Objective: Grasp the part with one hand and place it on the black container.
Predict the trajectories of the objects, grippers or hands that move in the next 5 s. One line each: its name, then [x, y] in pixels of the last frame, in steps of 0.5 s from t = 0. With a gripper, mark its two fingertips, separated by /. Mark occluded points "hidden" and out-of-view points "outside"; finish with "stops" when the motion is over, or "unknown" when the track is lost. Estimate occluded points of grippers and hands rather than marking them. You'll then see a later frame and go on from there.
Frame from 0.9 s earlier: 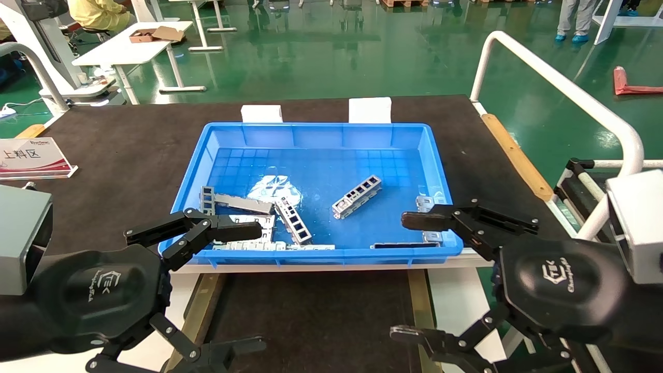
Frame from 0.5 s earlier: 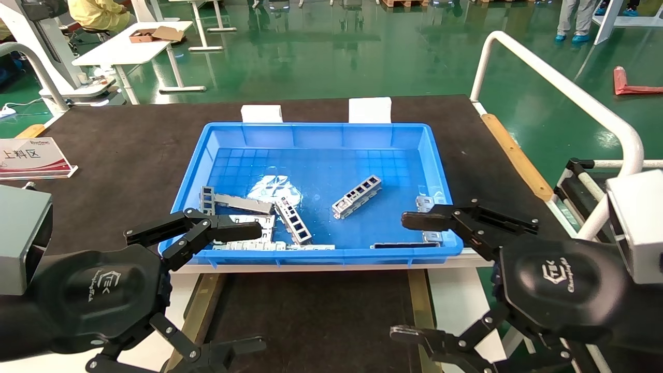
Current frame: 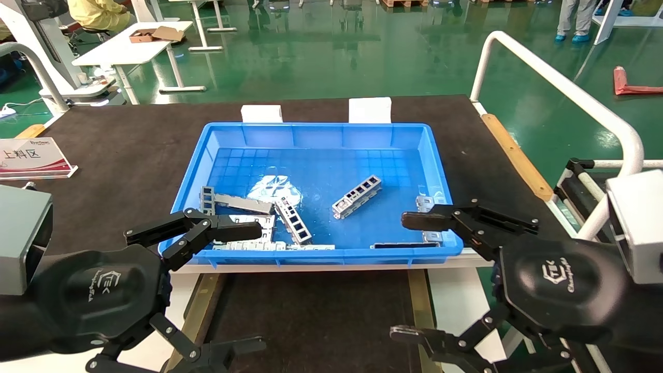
grey slotted metal part: [356, 197] [356, 197] [356, 197] [356, 197] [356, 197] [356, 197] [356, 197] [356, 197] [356, 197] [364, 188] [378, 172]
robot's left gripper: [248, 335]/[247, 243] [250, 331]/[248, 242] [277, 304]/[268, 230] [322, 255]/[305, 203] [351, 208]/[328, 171] [362, 199]/[337, 170] [353, 205]/[327, 179] [351, 212]/[326, 188] [349, 215]/[329, 196] [350, 207]/[340, 198] [362, 182]/[356, 177]
robot's right gripper: [400, 330]/[401, 216] [400, 330]/[401, 216] [400, 330]/[401, 216] [400, 330]/[401, 216] [400, 330]/[401, 216] [400, 330]/[401, 216] [400, 330]/[401, 216] [399, 328]/[400, 217] [389, 311]/[391, 227] [380, 284]/[381, 247] [378, 269]/[378, 261]

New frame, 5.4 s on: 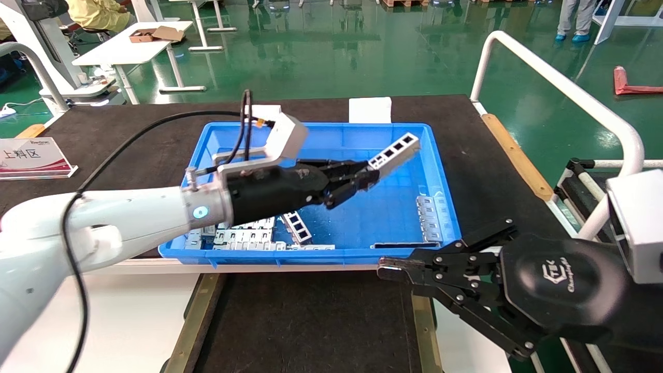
grey slotted metal part: [388, 160] [382, 250] [369, 309] [346, 320] [338, 317] [334, 310] [331, 305] [333, 307] stops
robot's left gripper: [371, 182]/[365, 176] [365, 249]/[361, 241] [348, 343]/[343, 335] [335, 342]/[328, 338] [331, 323]/[324, 322] [330, 314]/[324, 315] [330, 317]/[323, 318] [336, 316]/[322, 317] [343, 329]/[318, 322] [336, 351]/[307, 328] [313, 338]/[288, 305]
robot's right gripper: [378, 268]/[378, 262] [378, 268]/[378, 262] [378, 268]/[378, 262] [378, 268]/[378, 262] [378, 268]/[378, 262] [378, 268]/[378, 262] [378, 268]/[378, 262] [379, 279]/[380, 252] [386, 305]/[388, 231] [397, 325]/[398, 219] [400, 330]/[401, 216]

